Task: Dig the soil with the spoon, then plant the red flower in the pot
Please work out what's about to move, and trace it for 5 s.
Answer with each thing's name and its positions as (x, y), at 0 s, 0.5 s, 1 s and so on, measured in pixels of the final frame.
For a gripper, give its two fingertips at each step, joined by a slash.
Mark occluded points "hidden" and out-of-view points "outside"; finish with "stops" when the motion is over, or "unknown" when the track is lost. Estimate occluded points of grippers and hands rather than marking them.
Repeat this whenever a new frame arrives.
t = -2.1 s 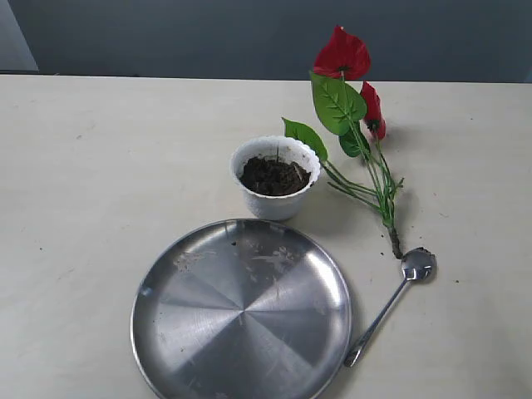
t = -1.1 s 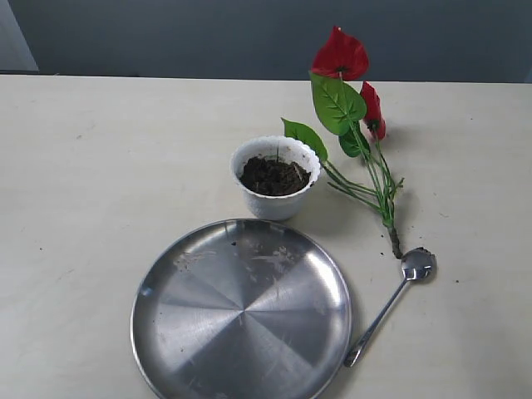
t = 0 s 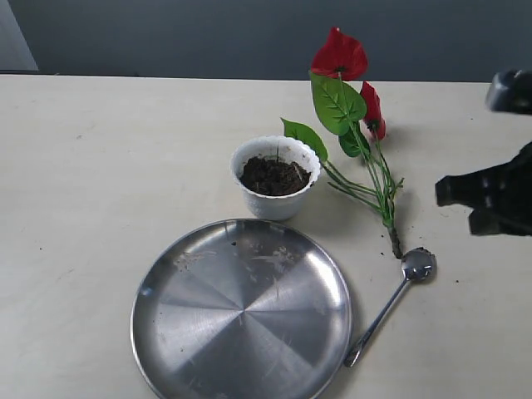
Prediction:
metal spoon: (392, 301) (392, 301) (392, 301) (392, 301) (390, 295) (393, 306) (414, 316) (385, 198) hidden hidden hidden
robot's right gripper: (472, 227)/(472, 227) (381, 291)/(381, 291) (389, 291)/(412, 293) (373, 300)/(401, 310) (371, 291)/(395, 299) (389, 310)/(393, 311) (412, 314)/(416, 314) (413, 220)/(416, 219) (349, 174)/(349, 170) (374, 149)/(374, 146) (343, 179)/(343, 176)

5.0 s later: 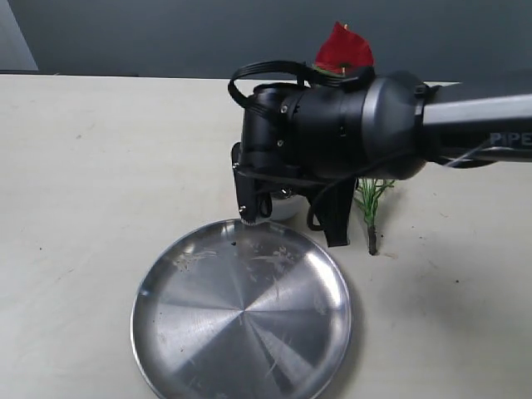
metal spoon: hidden (345, 170) (339, 180) (325, 176) (312, 169) (322, 160) hidden (279, 133) (281, 130) (279, 137) (280, 141)
robot's right gripper: (343, 179)/(343, 176) (338, 182)/(338, 179) (339, 181)/(339, 178) (337, 175)/(339, 172) (305, 165)/(307, 162) (314, 159)/(314, 156) (330, 171)/(329, 168) (347, 156)/(345, 153) (344, 152)/(343, 149) (333, 162)/(332, 159) (348, 152)/(347, 149)

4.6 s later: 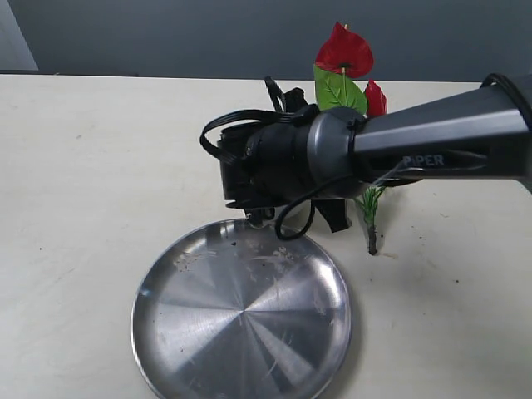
metal spoon: (279, 139) (280, 142) (281, 146) (280, 147) (279, 147) (274, 130) (276, 128) (267, 188) (257, 258) (250, 297) (246, 302)
robot's right gripper: (339, 160)/(338, 158) (343, 157)/(342, 154) (335, 173)/(334, 170) (346, 158)/(345, 156) (336, 169)/(335, 166) (329, 150)/(328, 147) (332, 165)/(331, 162) (275, 223)/(277, 220) (260, 299)/(261, 296) (256, 324)/(265, 308) (260, 272)/(276, 252)

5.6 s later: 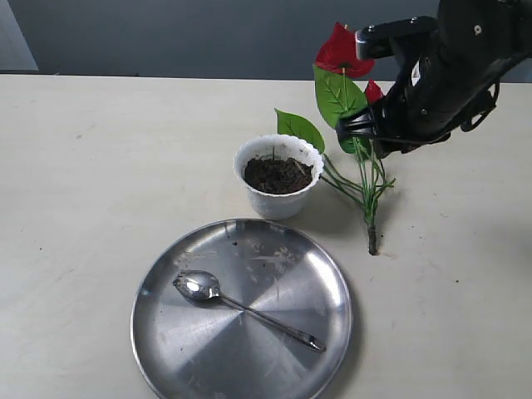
red flower with green leaves: (346, 126) (346, 126) (346, 126) (345, 126) (344, 127) (342, 128) (336, 130) (331, 110) (338, 126) (340, 123) (337, 127)
robot's right gripper: (373, 152)/(398, 147) (355, 154)/(382, 149) (366, 165)/(391, 161) (359, 171)/(384, 168) (360, 176)/(385, 173) (346, 180)/(370, 178) (361, 177)/(362, 177) (363, 132)/(363, 132) (373, 124)/(373, 124) (345, 139)/(372, 132) (340, 159)/(365, 152)

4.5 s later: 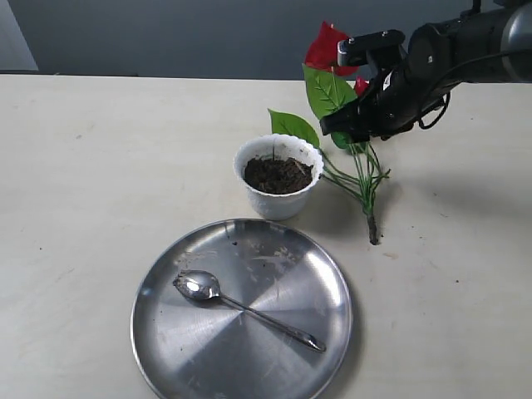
red flower with green leaves: (340, 123) (337, 127) (340, 109) (347, 76) (334, 52) (290, 42) (267, 55) (266, 75) (271, 75) (289, 79) (305, 77)
robot's right gripper: (345, 139)/(372, 132) (340, 159)/(365, 152) (352, 166)/(353, 166) (356, 132)/(356, 132) (364, 23)/(365, 23) (287, 25)/(287, 25) (271, 92)/(271, 92) (262, 111)/(262, 111) (256, 139)/(271, 129) (261, 147)/(281, 134) (270, 156)/(291, 142)

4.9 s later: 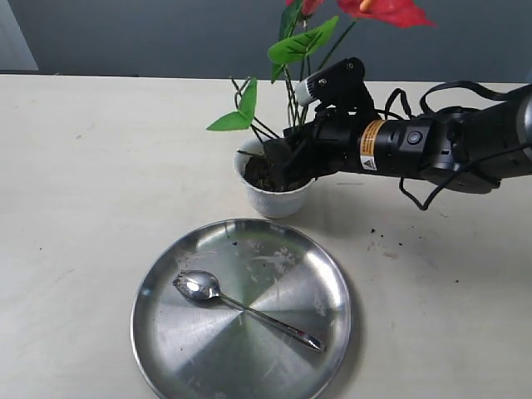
red flower with green leaves: (304, 76) (308, 80) (312, 83) (316, 89) (335, 92) (347, 97) (348, 94) (357, 87) (346, 92) (308, 109) (295, 115)
robot's right gripper: (267, 153)/(288, 140) (269, 159)/(297, 141) (265, 162)/(293, 144) (268, 172)/(293, 148) (280, 163)/(307, 140) (285, 167)/(320, 141) (286, 148)/(322, 124) (300, 117)/(340, 94) (291, 118)/(330, 92) (294, 129)/(296, 127) (299, 128)/(300, 126)

